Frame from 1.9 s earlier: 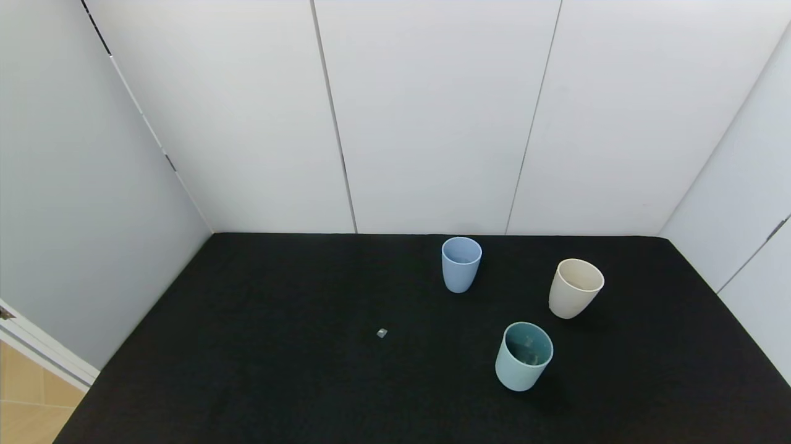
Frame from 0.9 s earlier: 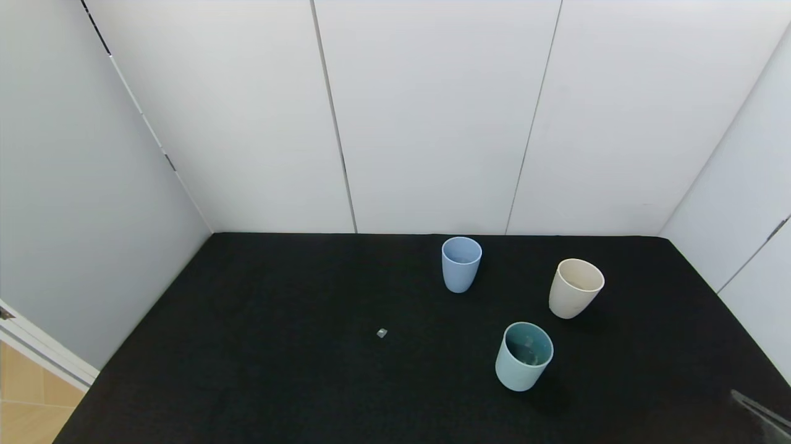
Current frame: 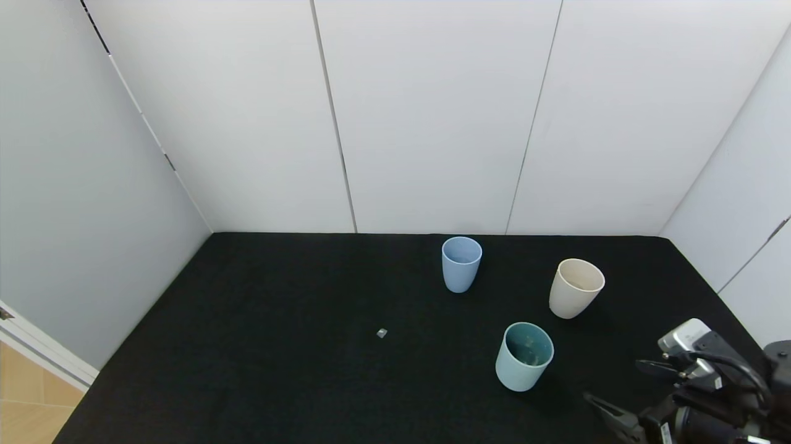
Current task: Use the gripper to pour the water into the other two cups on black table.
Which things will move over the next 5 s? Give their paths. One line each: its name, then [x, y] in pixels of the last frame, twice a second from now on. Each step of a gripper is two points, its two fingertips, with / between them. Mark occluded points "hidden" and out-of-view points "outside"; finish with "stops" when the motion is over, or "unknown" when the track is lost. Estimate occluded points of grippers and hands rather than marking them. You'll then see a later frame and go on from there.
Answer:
teal cup: [524, 356] [524, 356] [524, 356] [524, 356] [525, 356] [529, 353] [532, 352] [545, 339] [606, 294] [651, 247] [659, 231]
robot's right gripper: [591, 397]/[639, 365] [553, 399]/[599, 366] [531, 384]/[576, 352] [512, 380]/[555, 349] [503, 362]/[546, 334] [508, 358]/[546, 334] [510, 358]/[540, 338] [522, 344]/[554, 324] [577, 295]/[614, 281] [642, 233]/[685, 218] [634, 235]/[672, 215]

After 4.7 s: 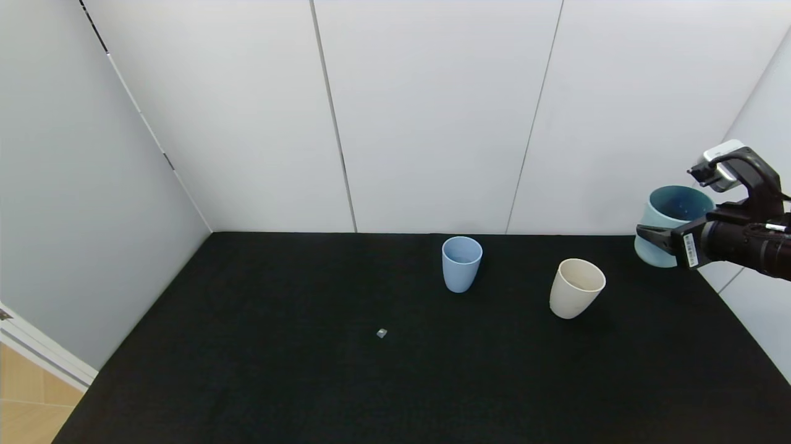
teal cup: [672, 226] [651, 235] [644, 239] [637, 240] [630, 240] [626, 245] stops
robot's right gripper: [643, 228]/[685, 211] [628, 241]/[663, 219] [626, 247]/[656, 222] [623, 254]/[649, 227] [619, 258]/[643, 229] [618, 263]/[637, 231] [621, 269]/[637, 234] [619, 272]/[631, 236] [619, 273]/[628, 237] [622, 270]/[628, 234] [625, 265]/[629, 228]

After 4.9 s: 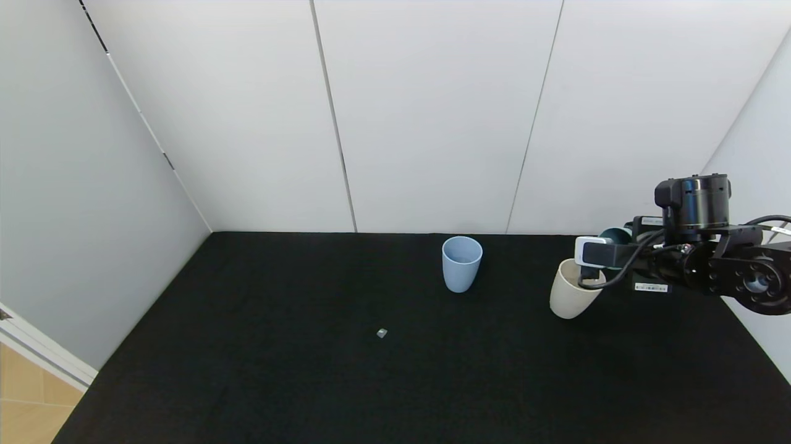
teal cup: [624, 249] [626, 247] [624, 249] [623, 251] [618, 242] [582, 225] [540, 212] [514, 215] [502, 221] [495, 225] [494, 226]
robot's right gripper: [625, 266]/[629, 229] [626, 263]/[630, 226] [621, 268]/[630, 232] [617, 268]/[635, 234] [607, 265]/[630, 232] [568, 243]/[592, 209] [528, 222]/[550, 191] [508, 229]/[526, 199] [501, 232]/[516, 201] [492, 240]/[503, 208] [494, 242]/[500, 208]

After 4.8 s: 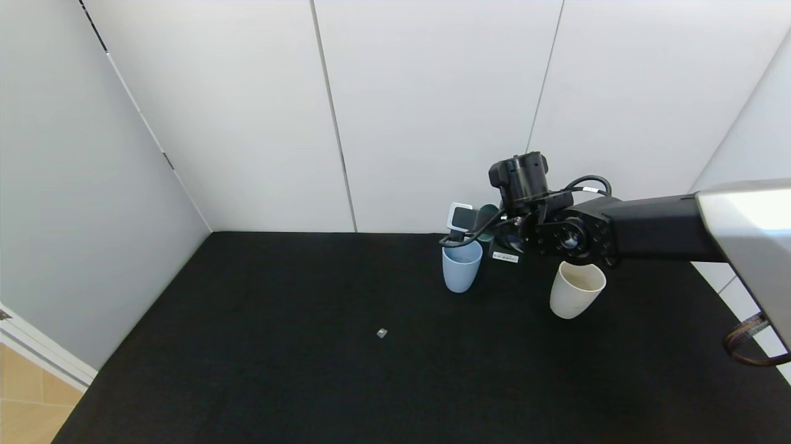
teal cup: [494, 226] [493, 227] [491, 224] [489, 222] [489, 222] [489, 223] [488, 223] [483, 229] [484, 241] [505, 246] [518, 258]
robot's right gripper: [494, 241]/[503, 208] [493, 242]/[497, 208] [494, 236]/[494, 203] [491, 233]/[488, 200] [491, 235]/[487, 202] [493, 235]/[489, 202] [490, 233]/[492, 200] [482, 243]/[494, 212] [474, 255]/[497, 227] [488, 248]/[520, 229] [499, 257]/[533, 246]

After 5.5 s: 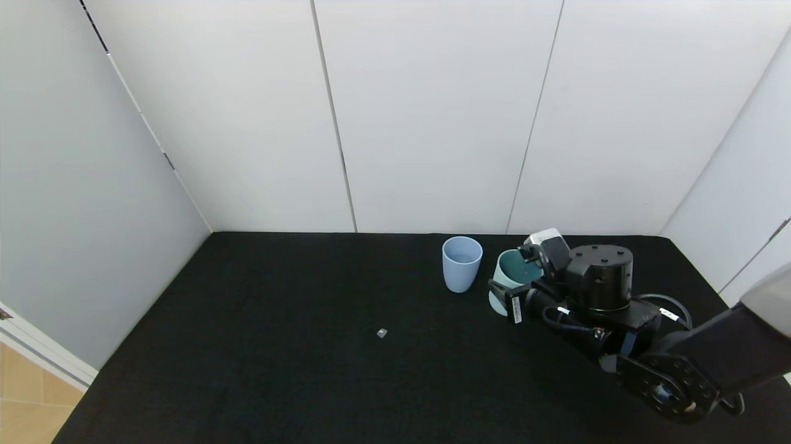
teal cup: [514, 282] [512, 296] [511, 302] [509, 307] stops
robot's right gripper: [496, 282]/[529, 271] [494, 295]/[526, 285] [493, 303]/[525, 293] [491, 305]/[523, 295] [486, 308]/[525, 295] [488, 298]/[533, 284] [502, 283]/[552, 269] [550, 303]/[609, 286] [608, 331]/[677, 313] [664, 366]/[738, 346] [733, 417]/outside

